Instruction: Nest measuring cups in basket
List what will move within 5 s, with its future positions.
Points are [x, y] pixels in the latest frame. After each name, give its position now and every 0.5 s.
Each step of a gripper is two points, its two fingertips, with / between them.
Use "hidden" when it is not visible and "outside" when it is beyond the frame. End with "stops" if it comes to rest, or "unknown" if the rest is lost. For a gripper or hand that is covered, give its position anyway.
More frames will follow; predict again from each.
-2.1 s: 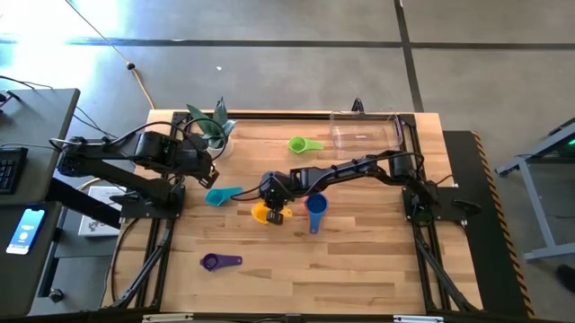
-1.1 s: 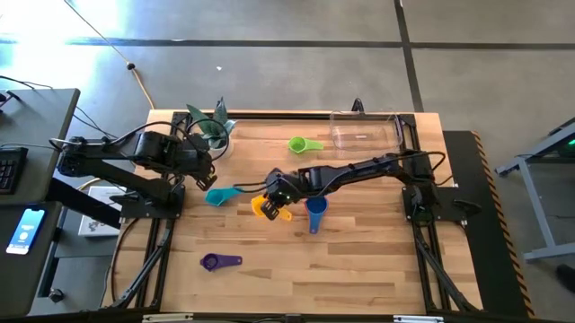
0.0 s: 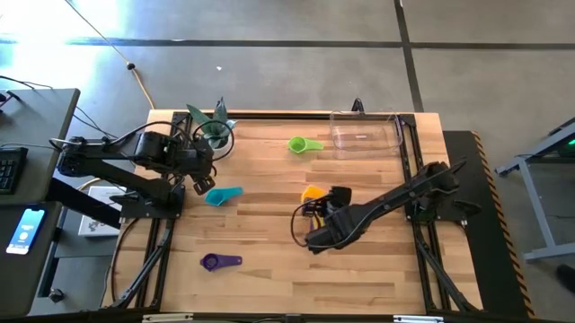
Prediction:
robot's left gripper: [204, 160]/[208, 166] [205, 160]/[208, 166] [205, 160]/[208, 166] [205, 160]/[208, 166] [205, 160]/[208, 166] [205, 160]/[208, 166] [205, 160]/[208, 166] [216, 171]/[218, 177] [236, 183]/[237, 190] [263, 198]/[263, 206] [281, 211]/[281, 218]
robot's right gripper: [324, 197]/[324, 197] [327, 199]/[327, 199] [327, 202]/[327, 202] [325, 203]/[328, 204] [330, 218]/[335, 219] [327, 221]/[332, 221] [325, 221]/[329, 222] [324, 220]/[328, 220] [324, 212]/[329, 213] [342, 218]/[347, 218] [347, 208]/[352, 207]

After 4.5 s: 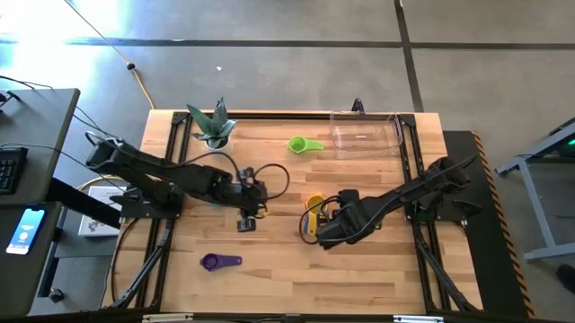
robot's left gripper: [263, 198]/[263, 206] [281, 211]/[281, 218] [286, 211]/[286, 218] [292, 214]/[292, 221] [296, 220]/[296, 226] [302, 220]/[302, 226] [305, 219]/[305, 225] [304, 221]/[304, 227] [294, 215]/[294, 222] [271, 200]/[271, 207] [243, 187]/[244, 194]
robot's right gripper: [342, 218]/[347, 218] [347, 208]/[352, 207] [355, 196]/[359, 196] [330, 211]/[335, 212] [321, 224]/[325, 224] [319, 224]/[323, 225] [318, 224]/[322, 225] [317, 224]/[321, 224] [319, 227]/[322, 227] [310, 227]/[314, 228] [298, 205]/[301, 205]

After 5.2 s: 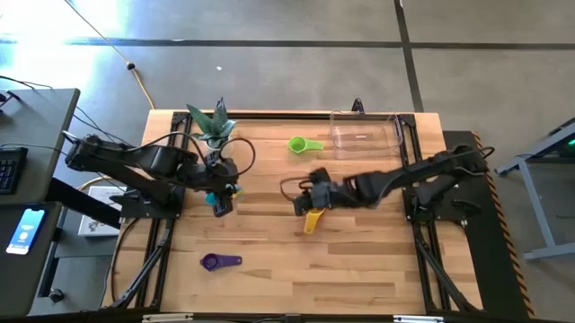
robot's left gripper: [237, 183]/[239, 190] [235, 166]/[238, 171] [230, 159]/[235, 163] [221, 142]/[225, 147] [216, 133]/[221, 139] stops
robot's right gripper: [295, 197]/[298, 196] [294, 168]/[297, 165] [292, 137]/[294, 135] [286, 107]/[289, 104] [287, 126]/[289, 122] [293, 136]/[294, 132] [295, 135]/[295, 131] [296, 138]/[297, 132] [299, 142]/[300, 135] [301, 141]/[301, 140] [292, 132]/[292, 132]

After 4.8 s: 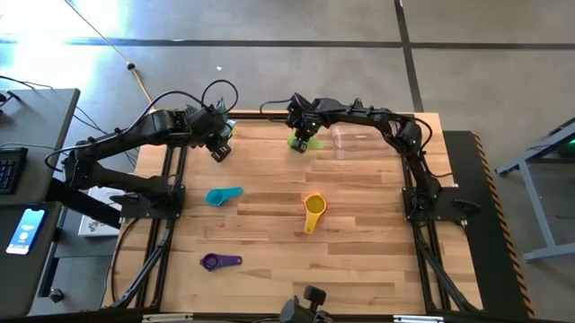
green measuring cup: [303, 143] [287, 130] [296, 132] [301, 158] [309, 183] [331, 191] [332, 195] [316, 203] [315, 205] stops
robot's left gripper: [214, 131]/[219, 136] [214, 131]/[219, 136] [213, 132]/[218, 137] [207, 137]/[210, 143] [213, 145]/[215, 152] [215, 145]/[217, 151] [219, 142]/[221, 149] stops
robot's right gripper: [299, 138]/[299, 138] [284, 124]/[284, 124] [295, 125]/[295, 125] [303, 145]/[303, 145] [309, 168]/[309, 168] [341, 181]/[341, 181] [343, 190]/[343, 190] [320, 202]/[320, 202] [325, 203]/[325, 203] stops

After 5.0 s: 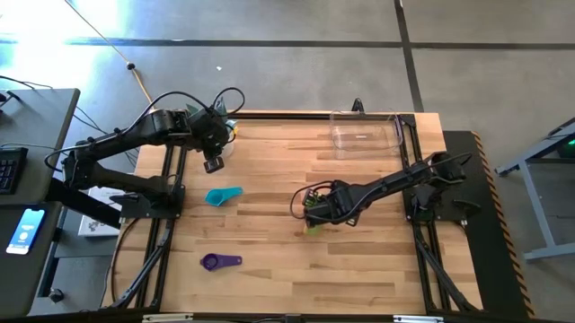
robot's left gripper: [220, 142]/[222, 148] [220, 142]/[222, 148] [220, 142]/[222, 148] [217, 144]/[219, 150] [208, 157]/[211, 163] [207, 168]/[210, 174] [205, 179]/[209, 185] [208, 186]/[211, 192] [212, 186]/[215, 191] [211, 188]/[214, 193] [216, 193]/[216, 194]
robot's right gripper: [323, 206]/[326, 207] [323, 223]/[327, 224] [315, 226]/[319, 227] [320, 229]/[324, 230] [328, 205]/[332, 203] [316, 181]/[319, 178] [309, 152]/[311, 148] [315, 141]/[317, 137] stops

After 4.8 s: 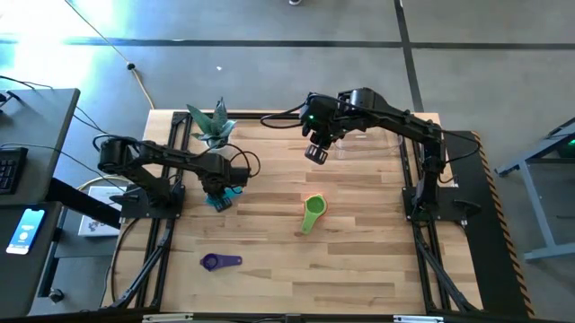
teal measuring cup: [223, 195] [241, 204] [252, 214] [250, 228] [248, 241] stops
robot's left gripper: [212, 192]/[213, 193] [233, 195]/[233, 195] [249, 207]/[249, 208] [251, 218]/[251, 218] [250, 227]/[249, 228] [251, 226]/[249, 229] [250, 221]/[248, 225] [219, 206]/[219, 211] [201, 201]/[202, 205] [194, 197]/[195, 201] [193, 197]/[195, 200]
robot's right gripper: [315, 140]/[317, 137] [316, 138]/[318, 134] [313, 157]/[316, 154] [312, 178]/[316, 176] [312, 182]/[317, 181] [313, 182]/[317, 181] [313, 182]/[317, 180] [293, 176]/[297, 174] [265, 169]/[271, 164] [243, 190]/[248, 183] [242, 215]/[246, 208]

